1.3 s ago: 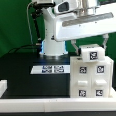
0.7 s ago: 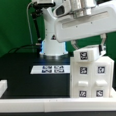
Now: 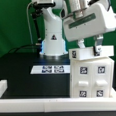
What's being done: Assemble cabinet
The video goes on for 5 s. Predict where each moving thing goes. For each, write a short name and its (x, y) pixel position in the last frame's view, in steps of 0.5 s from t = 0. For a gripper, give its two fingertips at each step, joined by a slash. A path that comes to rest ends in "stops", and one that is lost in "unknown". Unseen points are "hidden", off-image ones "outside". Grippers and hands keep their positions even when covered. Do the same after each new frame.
gripper: (86, 54)/(96, 52) (89, 53)/(93, 53) (90, 50)/(95, 50) (90, 45)/(98, 43) (89, 42)/(112, 37) (87, 44)/(115, 37) (87, 45)/(111, 39) (90, 44)/(105, 40) (94, 46)/(99, 43) (89, 53)/(95, 49) (89, 54)/(93, 51)

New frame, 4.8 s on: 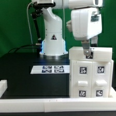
white cabinet top block: (91, 54) (91, 54) (92, 54) (92, 54) (88, 53) (87, 52) (88, 52) (90, 52) (89, 53) (88, 53) (88, 53)
white cabinet body with two doors: (91, 79) (91, 79) (91, 79) (91, 79) (89, 78) (89, 78) (89, 78) (89, 78) (88, 78) stops
gripper: (89, 54)/(93, 50) (88, 54)/(94, 51) (84, 53)/(97, 50) (82, 53)/(99, 51) (79, 52)/(98, 50) (79, 51)/(97, 50) (81, 50)/(95, 50) (87, 50)/(95, 51) (89, 50)/(89, 52) (91, 49)/(88, 53) (92, 42)/(90, 43)

